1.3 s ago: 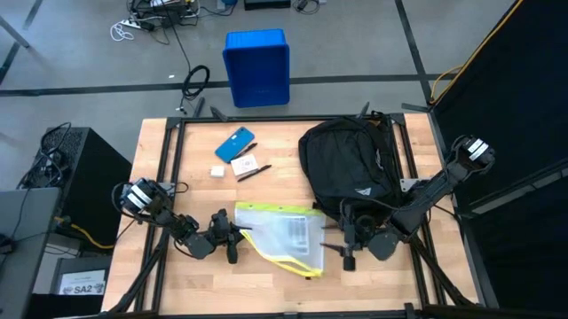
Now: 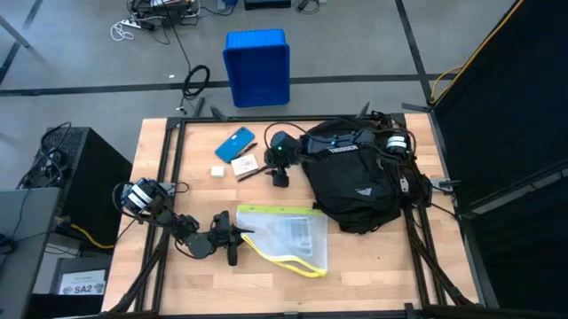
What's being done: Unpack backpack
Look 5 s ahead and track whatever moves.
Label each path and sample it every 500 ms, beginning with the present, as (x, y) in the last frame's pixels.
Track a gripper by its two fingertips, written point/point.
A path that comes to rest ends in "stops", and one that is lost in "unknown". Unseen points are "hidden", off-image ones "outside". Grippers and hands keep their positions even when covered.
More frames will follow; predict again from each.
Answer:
translucent zip pouch with yellow trim: (286, 237) (286, 238) (287, 238) (288, 238) (288, 239) (289, 240) (289, 240) (289, 240) (292, 247) stops
black pen: (254, 173) (254, 173) (254, 173) (254, 173) (254, 173) (254, 171) (260, 186) (268, 204) stops
white calculator: (296, 235) (297, 235) (298, 235) (298, 236) (299, 237) (301, 237) (301, 237) (301, 237) (302, 242) stops
robot's left gripper: (254, 234)/(254, 234) (255, 234)/(255, 234) (255, 235)/(255, 235) (256, 236)/(256, 236) (256, 238)/(256, 238) (256, 239)/(256, 239) (257, 239)/(257, 239) (257, 239)/(257, 239) (262, 253)/(262, 253) (259, 261)/(259, 261) (259, 261)/(259, 261)
robot's right gripper: (267, 174)/(267, 164) (269, 171)/(269, 164) (274, 172)/(274, 169) (271, 179)/(271, 177) (267, 172)/(267, 163) (270, 174)/(270, 172) (281, 186)/(281, 186) (286, 199)/(286, 199) (286, 197)/(285, 194) (283, 206)/(282, 201) (282, 207)/(281, 199)

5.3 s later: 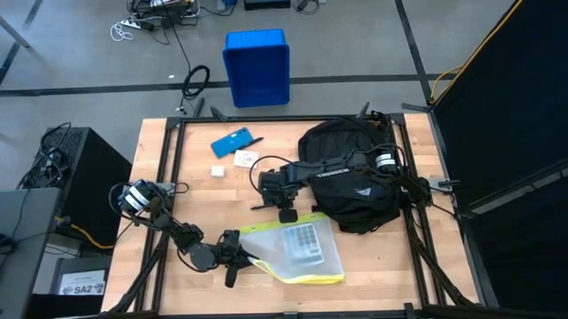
translucent zip pouch with yellow trim: (293, 251) (293, 250) (294, 248) (294, 247) (295, 245) (295, 243) (295, 242) stops
black pen: (268, 206) (270, 203) (277, 229) (285, 264) (291, 274) (296, 262) (301, 250) (295, 243) (290, 241) (290, 244) (294, 245)
robot's left gripper: (259, 261)/(259, 261) (260, 259)/(260, 259) (260, 252)/(260, 252) (262, 249)/(262, 249) (264, 245)/(264, 245) (266, 239)/(266, 239) (267, 241)/(267, 241) stops
robot's right gripper: (284, 205)/(283, 204) (282, 191)/(282, 191) (292, 226)/(292, 226) (300, 261)/(300, 261) (306, 265)/(306, 265) (308, 283)/(308, 283) (313, 253)/(313, 253) (302, 248)/(302, 248) (300, 240)/(300, 240) (301, 246)/(301, 237) (291, 203)/(292, 193)

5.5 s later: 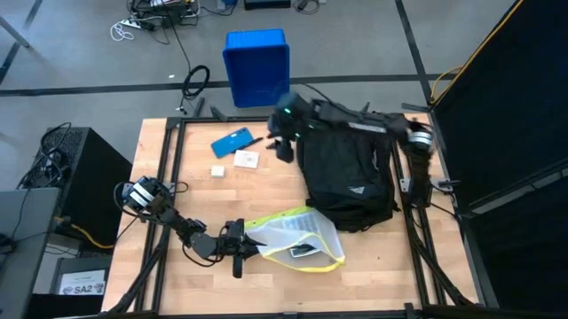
translucent zip pouch with yellow trim: (297, 239) (297, 240) (298, 241) (298, 241) (298, 241) (297, 242) (294, 245) (292, 248) stops
black pen: (296, 247) (296, 250) (295, 249) (293, 248) (292, 247) (290, 247) (284, 246) (279, 243) stops
robot's left gripper: (267, 247)/(267, 247) (267, 249)/(267, 249) (266, 250)/(266, 250) (266, 252)/(266, 252) (266, 252)/(266, 252) (266, 250)/(266, 255) (261, 259)/(257, 274) (248, 235)/(244, 249) (240, 206)/(240, 217) stops
robot's right gripper: (268, 148)/(269, 140) (270, 141)/(270, 135) (268, 128)/(268, 121) (262, 141)/(262, 135) (266, 146)/(267, 141) (275, 153)/(274, 147) (275, 164)/(274, 158) (277, 166)/(276, 161) (282, 197)/(280, 191) (282, 224)/(279, 219) (260, 251)/(257, 246)

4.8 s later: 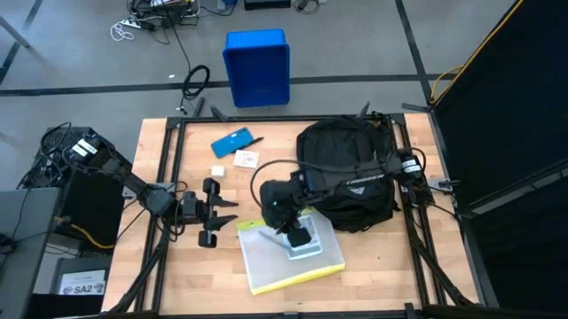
robot's left gripper: (239, 206)/(239, 215) (245, 213)/(245, 221) (244, 212)/(244, 220) (244, 210)/(244, 218) (245, 211)/(245, 219) (247, 215)/(246, 223) (247, 216)/(247, 224) (247, 216)/(247, 224) stops
robot's right gripper: (278, 233)/(275, 228) (253, 264)/(250, 259) (255, 241)/(254, 238) (258, 244)/(257, 242) (258, 246)/(257, 244) (260, 245)/(259, 243) (261, 223)/(261, 221) (264, 214)/(264, 212) stops

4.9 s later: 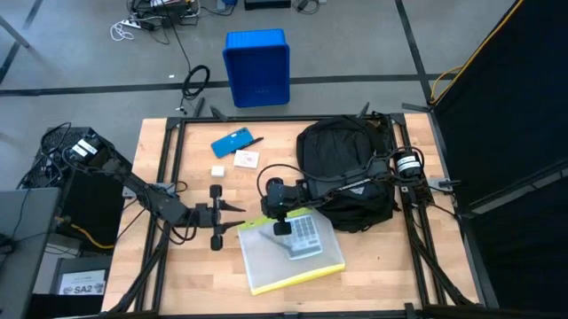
robot's left gripper: (247, 213)/(247, 221) (246, 211)/(246, 220) (246, 211)/(246, 220) (246, 211)/(247, 219) (243, 196)/(245, 204) (234, 157)/(239, 162) (232, 158)/(236, 164) (238, 143)/(241, 149) (247, 148)/(248, 157) (251, 145)/(250, 163) (242, 149)/(242, 165)
robot's right gripper: (264, 212)/(264, 210) (264, 212)/(264, 210) (264, 212)/(264, 210) (266, 211)/(266, 210) (267, 213)/(266, 211) (270, 202)/(270, 201) (271, 194)/(271, 193) (272, 186)/(272, 184) (288, 172)/(288, 171) stops

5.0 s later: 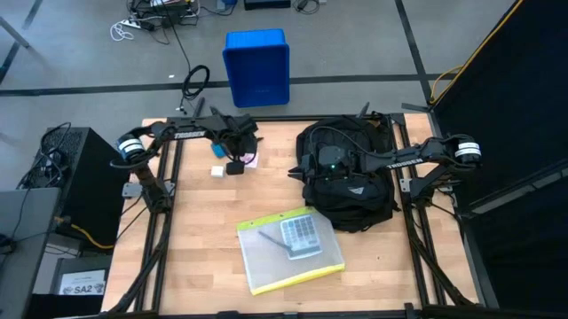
small white and pink box: (246, 159) (247, 159) (249, 165) (250, 189) (268, 226) (279, 234) (287, 234) (292, 229) (300, 243) (315, 275) (318, 274)
robot's left gripper: (242, 149)/(242, 165) (244, 153)/(243, 167) (240, 158)/(238, 170) (246, 184)/(245, 198) (266, 221)/(263, 236) (277, 230)/(275, 245) (286, 232)/(285, 247) (290, 227)/(289, 241) (288, 225)/(288, 241) (279, 226)/(279, 243) (287, 227)/(288, 245)
robot's right gripper: (289, 175)/(289, 173) (289, 175)/(289, 173) (289, 175)/(289, 174) (292, 181)/(292, 179) (296, 224)/(295, 223) (298, 235)/(295, 229) (299, 240)/(294, 225) (298, 239)/(295, 233) (298, 235)/(297, 232) (318, 270)/(316, 267) (332, 294)/(330, 291)

